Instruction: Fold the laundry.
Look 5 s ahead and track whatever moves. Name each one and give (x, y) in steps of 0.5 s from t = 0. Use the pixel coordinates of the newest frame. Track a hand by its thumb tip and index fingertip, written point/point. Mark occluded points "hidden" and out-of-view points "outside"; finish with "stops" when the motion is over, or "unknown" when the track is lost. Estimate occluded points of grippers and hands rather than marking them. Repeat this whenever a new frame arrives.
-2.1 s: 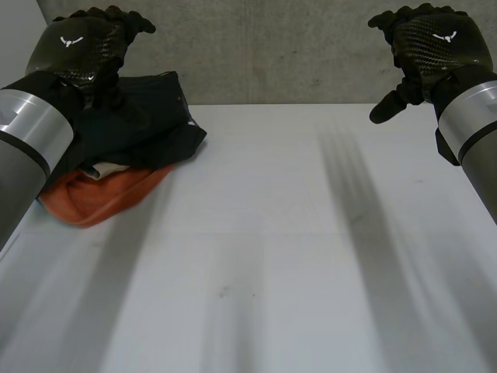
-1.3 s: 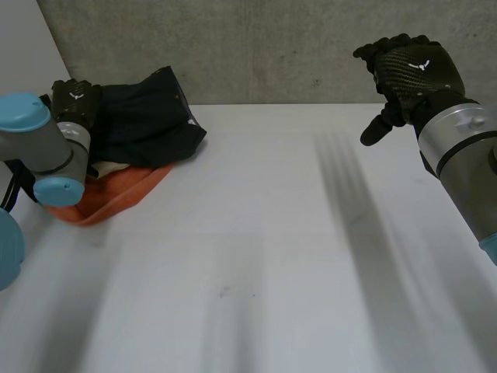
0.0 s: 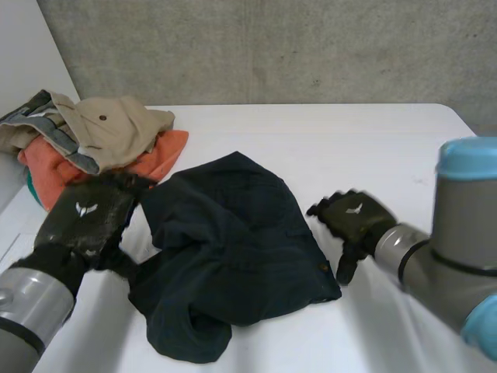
dark green shorts: (230, 256) (223, 250) (249, 204) (240, 124) (235, 155) (256, 227) (256, 227) (249, 189) (274, 183) (279, 59) (263, 125)
left robot hand: (136, 276)/(155, 183) (165, 305)/(185, 278) (152, 165)/(168, 147) (141, 68)/(153, 48) (152, 124)/(161, 84) (175, 232)/(188, 171) (174, 298)/(195, 242) (159, 190)/(174, 158) (160, 134)/(170, 104) outside (162, 128)/(179, 96)
right robot hand: (342, 281)/(308, 212) (317, 264)/(304, 229) (339, 164)/(323, 138) (356, 89)/(342, 62) (351, 124)/(339, 81) (341, 195)/(324, 134) (350, 255)/(326, 200) (362, 190)/(347, 160) (382, 140)/(365, 121) outside (385, 131)/(371, 108)

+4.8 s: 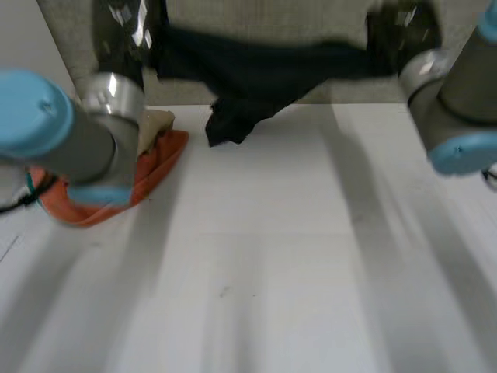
dark green shorts: (256, 76) (272, 199) (280, 268) (278, 261) (276, 253) (276, 265) (276, 280) (280, 260) (287, 230) (292, 218) (300, 230)
left robot hand: (154, 58)/(165, 33) (174, 233)/(201, 191) (178, 263)/(210, 206) (199, 208)/(219, 173) (180, 235)/(197, 190) (177, 295)/(196, 262) (182, 359)/(202, 347) (198, 295)/(219, 268) (218, 198)/(239, 149) (219, 179)/(241, 115) (207, 197)/(230, 123)
right robot hand: (382, 70)/(370, 48) (388, 221)/(371, 198) (387, 304)/(367, 278) (383, 296)/(361, 271) (382, 295)/(360, 269) (386, 322)/(366, 295) (391, 355)/(373, 328) (387, 302)/(367, 265) (381, 228)/(358, 178) (394, 217)/(376, 176) (314, 248)/(300, 224)

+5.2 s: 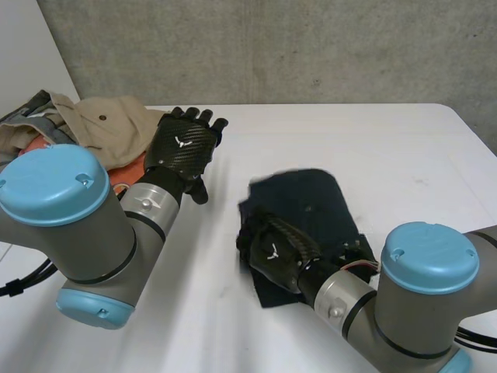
dark green shorts: (304, 239) (305, 243) (305, 243) (305, 243) (319, 221) (466, 152) (467, 160) stops
khaki shorts: (89, 131) (89, 131) (89, 131) (89, 131) (89, 131) (89, 131) (89, 131) (90, 130) (100, 134) (132, 156) (133, 150)
left robot hand: (202, 200)/(224, 122) (286, 197)/(312, 114) (287, 207)/(328, 120) (289, 216)/(343, 127) (299, 247)/(371, 163) (309, 216)/(379, 113) (254, 177)/(297, 83) (137, 103)/(131, 29) (147, 144)/(147, 101) (277, 187)/(295, 142) (135, 130)/(140, 68)
right robot hand: (255, 260)/(241, 241) (349, 197)/(330, 122) (363, 229)/(348, 156) (376, 261)/(365, 190) (373, 221)/(359, 183) (495, 173)/(491, 152) outside (444, 116)/(442, 32) (388, 227)/(359, 154) (408, 215)/(386, 139) (407, 224)/(385, 150)

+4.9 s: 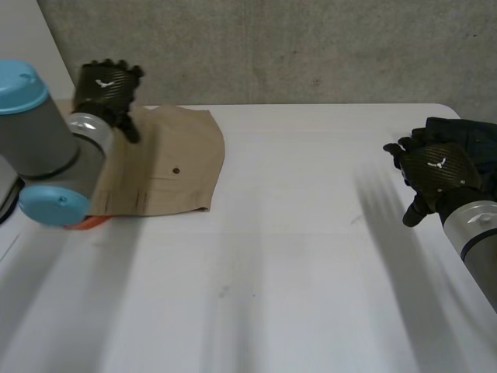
khaki shorts: (132, 157) (136, 121) (262, 219) (297, 228) (302, 207) (307, 185) (301, 200) (296, 215) (282, 119) (275, 110) (273, 177)
left robot hand: (137, 141)/(141, 72) (128, 85)/(135, 54) (241, 170)/(250, 142) (267, 202)/(277, 165) (263, 211)/(274, 166) (259, 221)/(272, 166) (246, 242)/(260, 185) (232, 262)/(248, 204) outside outside (190, 96)/(196, 13)
right robot hand: (407, 222)/(385, 148) (406, 231)/(383, 158) (412, 228)/(390, 154) (398, 197)/(378, 136) (378, 161)/(360, 115) (359, 124)/(342, 95) (351, 203)/(333, 162) (343, 282)/(324, 228) outside outside (363, 91)/(360, 12)

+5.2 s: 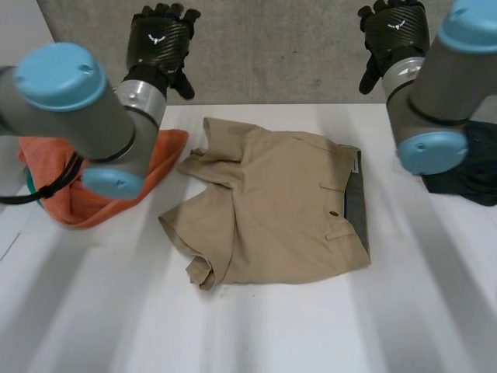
khaki shorts: (272, 204) (272, 204) (267, 207) (266, 207) (259, 192) (250, 173) (273, 207) (269, 213) (265, 220) (260, 226) (274, 232)
left robot hand: (190, 96)/(196, 13) (225, 253)/(247, 177) (151, 235)/(167, 171) (162, 280)/(185, 231) (154, 235)/(175, 197) (136, 162)/(149, 132) (159, 145)/(169, 120) (160, 180)/(173, 152) (161, 215)/(178, 184) (162, 250)/(182, 216) (170, 247)/(191, 215)
right robot hand: (363, 91)/(360, 12) (353, 254)/(322, 193) (348, 280)/(317, 238) (347, 273)/(321, 234) (361, 236)/(337, 200) (379, 190)/(356, 159) (382, 152)/(363, 128) (388, 192)/(357, 151) (394, 232)/(352, 174) (400, 272)/(346, 197) (404, 258)/(359, 199)

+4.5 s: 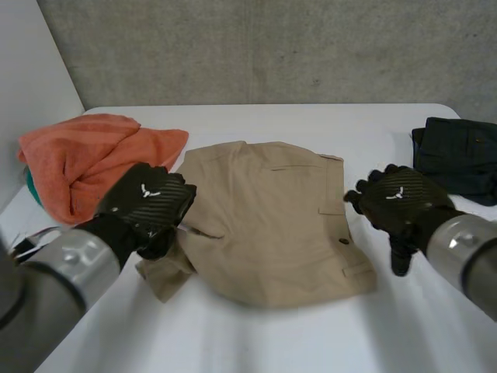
khaki shorts: (260, 226) (274, 232) (287, 238) (298, 229) (304, 205) (308, 207) (307, 212) (281, 216) (283, 226) stops
left robot hand: (162, 250)/(182, 216) (170, 247)/(191, 215) (178, 244)/(199, 214) (202, 212)/(222, 171) (237, 161)/(258, 94) (226, 200)/(253, 127) (217, 203)/(244, 124) (250, 178)/(268, 95) (265, 220)/(273, 150) (269, 207)/(299, 131) (282, 158)/(336, 62)
right robot hand: (400, 272)/(346, 197) (404, 258)/(359, 199) (407, 244)/(373, 201) (401, 206)/(380, 168) (385, 169)/(377, 120) (386, 241)/(369, 190) (345, 211)/(328, 186) (294, 202)/(277, 148) (328, 212)/(308, 151) (330, 244)/(301, 186) (335, 253)/(299, 184)

